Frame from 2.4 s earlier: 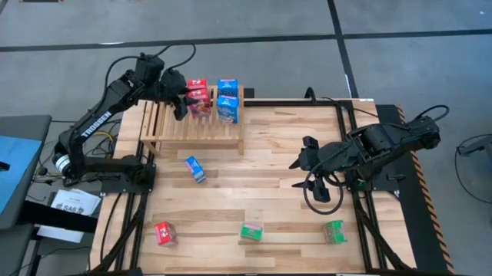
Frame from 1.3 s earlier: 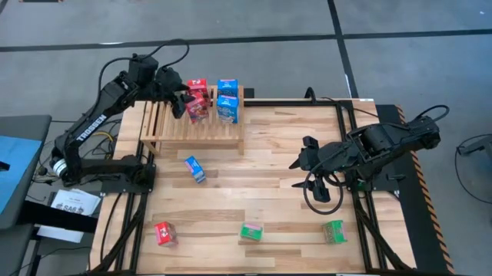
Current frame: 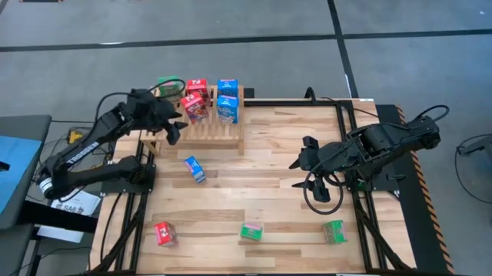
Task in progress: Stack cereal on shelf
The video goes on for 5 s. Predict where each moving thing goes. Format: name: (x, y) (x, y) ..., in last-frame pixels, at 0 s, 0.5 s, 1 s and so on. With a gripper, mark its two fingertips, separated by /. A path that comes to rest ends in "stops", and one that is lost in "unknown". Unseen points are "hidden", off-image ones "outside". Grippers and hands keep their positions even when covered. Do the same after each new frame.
robot's right gripper: (292, 187)/(290, 168) (292, 187)/(290, 168) (292, 187)/(290, 168) (292, 187)/(290, 168) (292, 187)/(290, 168) (292, 187)/(290, 168) (295, 186)/(294, 169) (306, 197)/(306, 180) (310, 205)/(312, 189) (315, 212)/(317, 197) (308, 208)/(311, 193)

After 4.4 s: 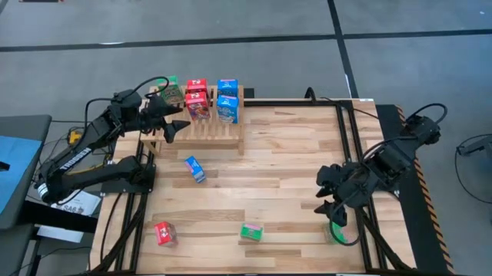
robot's right gripper: (315, 212)/(317, 197) (307, 208)/(311, 193) (310, 205)/(315, 190) (319, 199)/(331, 191) (320, 214)/(334, 204) (336, 225)/(350, 217) (335, 227)/(349, 222) (333, 232)/(348, 226) stops

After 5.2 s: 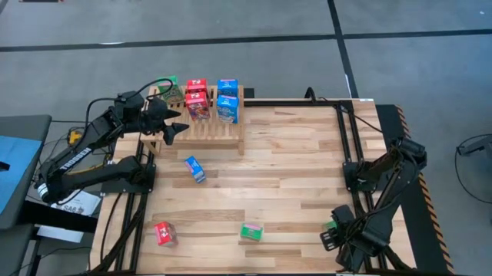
green cereal box: (334, 232) (334, 232) (328, 227) (314, 209) (284, 196) (261, 190) (252, 187) stops
robot's left gripper: (181, 114)/(189, 125) (181, 114)/(189, 125) (181, 114)/(189, 125) (186, 119)/(191, 130) (192, 134)/(193, 146) (200, 140)/(199, 154) (222, 156)/(219, 170) (239, 170)/(236, 185) (250, 175)/(248, 190) (252, 177)/(250, 188) (252, 180)/(250, 189)
robot's right gripper: (334, 233)/(348, 228) (336, 232)/(346, 229) (331, 227)/(340, 223) (318, 211)/(326, 204) (290, 196)/(295, 189) (268, 189)/(271, 180) (263, 186)/(264, 177) stops

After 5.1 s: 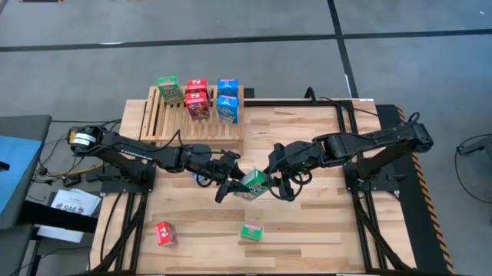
green cereal box: (251, 185) (247, 180) (243, 176) (220, 156) (193, 133) (178, 120) (165, 110) (166, 109) stops
robot's left gripper: (252, 180)/(251, 189) (252, 180)/(251, 188) (242, 172)/(240, 181) (217, 151)/(216, 162) (189, 131)/(191, 142) (164, 112)/(171, 119) (162, 112)/(170, 117) (162, 110)/(170, 113) (165, 109)/(173, 111) (167, 109)/(175, 111) (166, 109)/(177, 112)
robot's right gripper: (262, 186)/(261, 175) (262, 187)/(261, 171) (271, 183)/(269, 166) (280, 196)/(275, 179) stops

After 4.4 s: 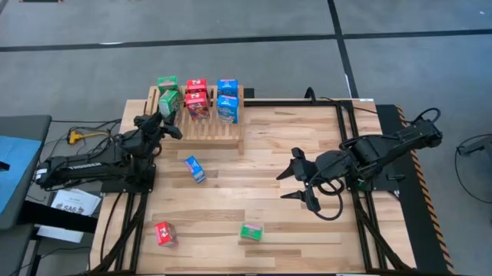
robot's left gripper: (167, 109)/(175, 111) (167, 109)/(177, 112) (165, 109)/(176, 112) (160, 109)/(173, 111) (165, 111)/(176, 114) (161, 110)/(173, 114) (158, 110)/(171, 114) (163, 115)/(175, 119) (159, 116)/(172, 119) (152, 113)/(165, 115) (154, 113)/(167, 116)

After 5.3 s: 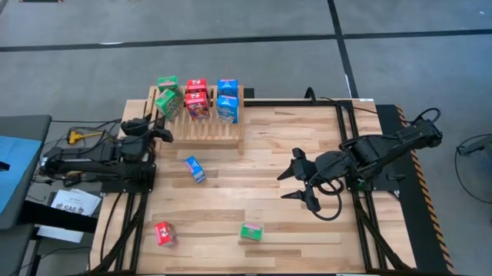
robot's left gripper: (152, 112)/(165, 115) (159, 114)/(171, 118) (153, 112)/(166, 115) (157, 114)/(170, 117) (149, 110)/(163, 111) (147, 109)/(160, 110) (144, 104)/(158, 106) (137, 102)/(151, 103) (136, 101)/(150, 102) (141, 101)/(155, 101) (142, 101)/(157, 101)

